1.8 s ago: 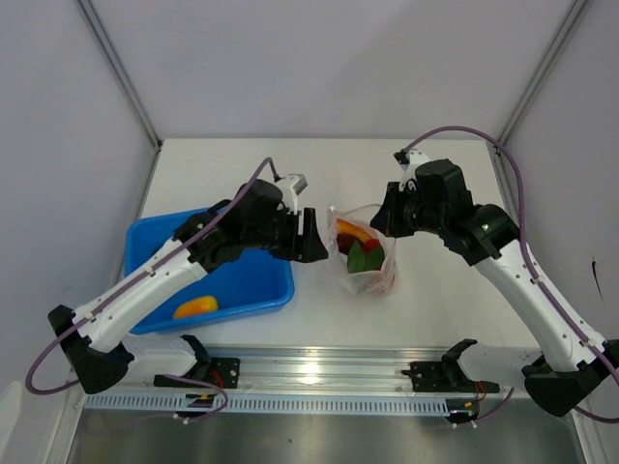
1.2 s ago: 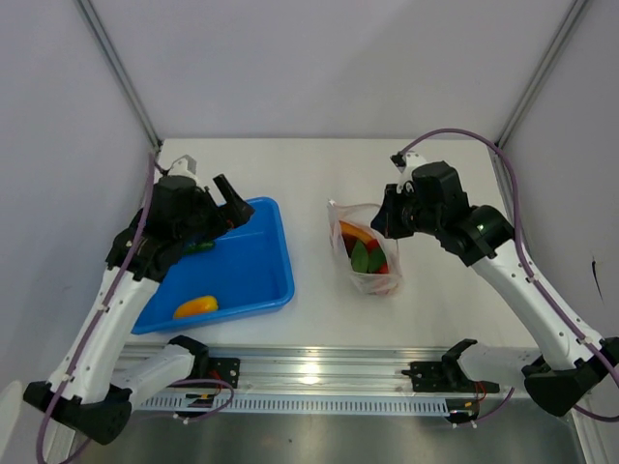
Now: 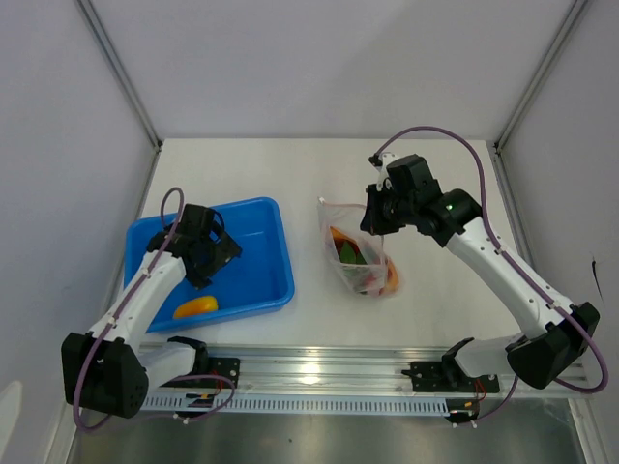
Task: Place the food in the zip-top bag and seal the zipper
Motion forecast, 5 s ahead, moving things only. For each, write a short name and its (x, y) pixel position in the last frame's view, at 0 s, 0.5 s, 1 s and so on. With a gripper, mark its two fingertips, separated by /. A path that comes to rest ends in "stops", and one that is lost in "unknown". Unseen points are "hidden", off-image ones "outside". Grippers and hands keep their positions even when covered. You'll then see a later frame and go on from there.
clear zip-top bag: (359, 249) (358, 250) (358, 250) (359, 250) (360, 250) (362, 251) (366, 251) (359, 261) (359, 263) (359, 264) (357, 271)
green cucumber: hidden hidden hidden (184, 248) (182, 245) (181, 252) (194, 251) (245, 239) (274, 251) (297, 268) (310, 276)
robot's left gripper: (211, 281)/(236, 257) (207, 288)/(232, 265) (190, 283)/(212, 259) (178, 268)/(193, 241) (182, 263)/(194, 239) (184, 262)/(190, 250) (193, 262)/(200, 249) (244, 245)/(253, 238) (275, 258)/(281, 257) (306, 279)/(311, 275) (310, 287)/(316, 279)
robot's right gripper: (362, 226)/(362, 226) (360, 223)/(360, 223) (358, 226)/(358, 226) (357, 226)/(357, 226) (360, 227)/(360, 227) (361, 227)/(361, 227) (366, 225)/(366, 225) (363, 247)/(363, 247) (358, 244)/(358, 244) (343, 237)/(343, 237) (351, 234)/(351, 234)

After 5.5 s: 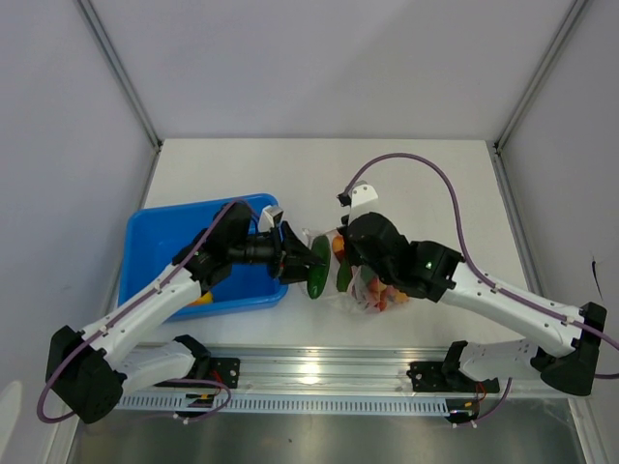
clear zip-top bag: (356, 272) (351, 269) (351, 271) (357, 261) (361, 259) (368, 265) (376, 270) (380, 273) stops
green cucumber: (318, 267) (325, 252) (339, 267) (350, 269) (353, 270) (358, 276) (364, 280) (365, 283) (361, 286) stops
robot's left gripper: (319, 275)/(325, 264) (325, 259)/(332, 246) (323, 265)/(339, 238) (290, 258)/(309, 246) (239, 250)/(273, 241) (222, 274)/(257, 267) (221, 291)/(255, 287) (217, 292)/(252, 287) (205, 296)/(236, 275) (187, 314)/(212, 290) (191, 318)/(212, 300)
robot's right gripper: (347, 237)/(347, 237) (340, 239)/(340, 239) (343, 237)/(343, 237) (361, 222)/(361, 222) (365, 228)/(365, 228) (378, 245)/(378, 245) (385, 246)/(385, 246) (385, 245)/(385, 245) (381, 254)/(381, 254) (383, 255)/(383, 255) (387, 254)/(387, 254)

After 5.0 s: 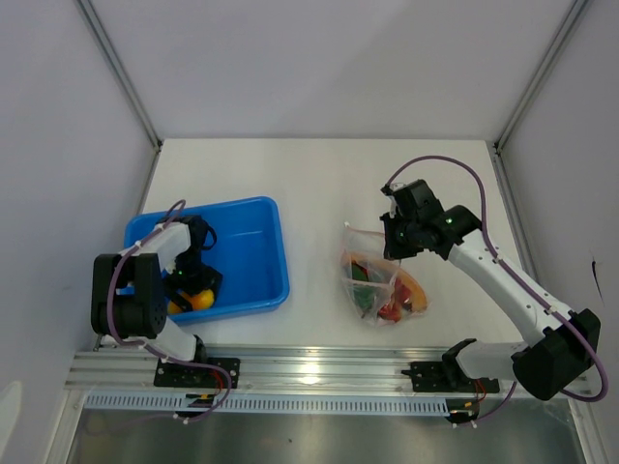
green cucumber: (362, 287) (363, 286) (365, 284) (366, 280) (363, 278) (363, 273) (369, 277) (374, 289) stops
yellow-orange mango: (192, 302) (185, 292) (203, 260) (243, 236) (297, 225) (335, 235) (345, 253) (356, 267) (361, 279) stops
robot's left gripper: (191, 318)/(212, 300) (193, 312)/(206, 301) (198, 288)/(211, 278) (244, 250)/(260, 242) (296, 248)/(311, 244) (325, 267)/(338, 264) (336, 283)/(350, 277) (343, 293)/(360, 285) (321, 299)/(350, 292) (325, 292)/(349, 286) (344, 284)/(351, 282)
robot's right gripper: (386, 254)/(386, 254) (389, 254)/(389, 254) (391, 252)/(391, 252) (386, 240)/(386, 240) (377, 235)/(377, 235) (367, 225)/(367, 225) (367, 230)/(367, 230) (372, 243)/(372, 243) (374, 245)/(374, 245) (378, 241)/(378, 241) (371, 241)/(371, 241)

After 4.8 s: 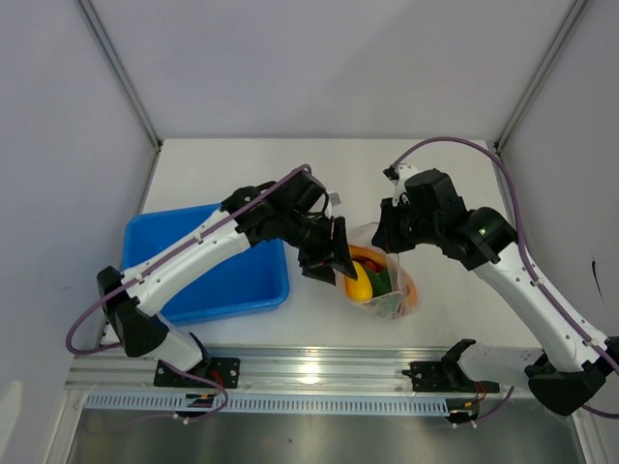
clear zip-top bag: (377, 273) (374, 273) (368, 278) (364, 295) (357, 306) (358, 302) (360, 299) (361, 297) (360, 296) (362, 298) (364, 300)
green cucumber: (377, 286) (379, 288) (370, 294) (359, 307) (351, 317) (356, 314) (359, 311) (360, 310) (358, 308) (361, 303) (363, 301)
yellow-orange mango: (358, 281) (359, 275) (362, 266) (357, 273) (343, 289) (345, 286) (349, 282) (351, 281) (347, 278) (344, 282) (341, 286)
robot's left gripper: (339, 283)/(356, 278) (344, 283)/(344, 283) (343, 252)/(343, 252) (361, 264)/(361, 264) (341, 286)/(341, 286) (331, 277)/(331, 277) (337, 270)/(337, 270) (338, 270)/(338, 270) (339, 269)/(339, 269) (308, 263)/(338, 252) (329, 279)/(364, 254)
robot's right gripper: (373, 241)/(373, 241) (368, 243)/(368, 243) (384, 254)/(384, 254) (367, 268)/(369, 267) (354, 273)/(370, 269) (367, 282)/(393, 272) (371, 296)/(385, 284) (368, 307)/(380, 296) (366, 296)/(366, 296) (374, 283)/(374, 283) (375, 284)/(375, 284)

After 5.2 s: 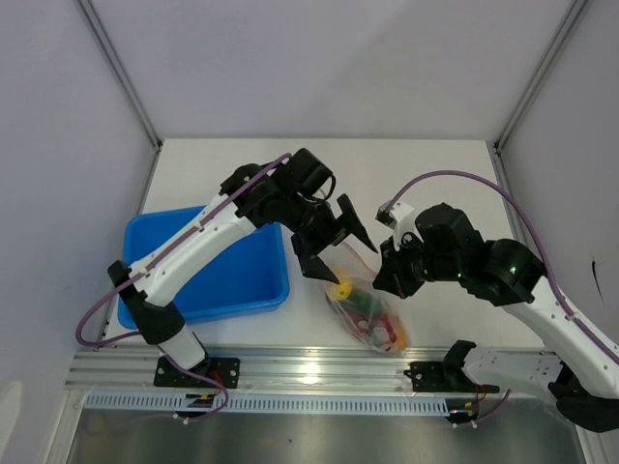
clear zip-top bag: (365, 301) (366, 302) (367, 304) (367, 309) (352, 292) (345, 291) (343, 303) (332, 319) (331, 321) (331, 324) (331, 327)
green cucumber: (363, 301) (364, 302) (366, 301) (365, 301) (357, 283) (351, 291) (353, 315) (343, 330) (336, 340) (338, 345) (339, 347)
yellow-orange mango: (340, 286) (340, 287) (342, 286) (340, 287) (338, 264) (340, 266) (349, 282) (342, 296) (343, 301) (342, 308) (343, 311)
robot's left gripper: (340, 280)/(375, 252) (345, 286)/(378, 255) (347, 286)/(376, 258) (348, 281)/(349, 279) (355, 252)/(355, 252) (350, 263)/(350, 263) (350, 290)/(350, 290) (348, 304)/(348, 304) (335, 329)/(335, 329) (332, 335)/(332, 335) (333, 335)/(333, 335)
robot's right gripper: (374, 283)/(374, 283) (377, 281)/(377, 281) (382, 280)/(382, 280) (383, 283)/(383, 283) (368, 282)/(387, 266) (379, 258)/(402, 246) (366, 258)/(386, 251) (360, 269)/(377, 261) (353, 280)/(367, 261) (352, 248)/(357, 225) (357, 272)/(353, 249)

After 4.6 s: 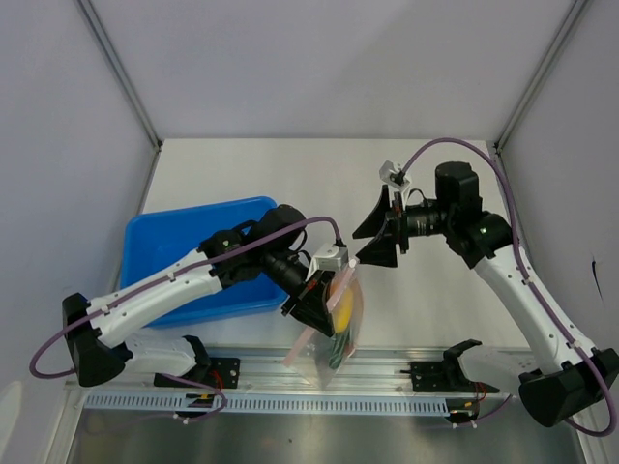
clear zip-top bag: (331, 325) (332, 328) (330, 324) (330, 322) (328, 323) (329, 317) (330, 310) (332, 311) (332, 311) (334, 310) (341, 310)
green cucumber: (339, 346) (339, 347) (339, 345) (338, 345) (336, 347) (332, 339) (327, 330) (327, 330) (326, 330) (325, 328) (327, 324)
robot's left gripper: (333, 334)/(333, 334) (334, 333)/(334, 333) (334, 330)/(334, 330) (333, 329)/(333, 329) (330, 331)/(330, 331) (334, 302)/(333, 314) (331, 254)/(336, 282) (360, 239)/(365, 257) (364, 244)/(366, 257) (366, 255)/(366, 255) (365, 259)/(365, 259)
robot's right gripper: (353, 258)/(353, 235) (355, 262)/(355, 240) (373, 232)/(383, 216) (349, 274)/(346, 254) (342, 276)/(339, 270) (340, 267)/(340, 267) (355, 266)/(355, 266) (356, 269)/(356, 269) (356, 270)/(356, 270) (356, 269)/(356, 269) (360, 261)/(360, 261)

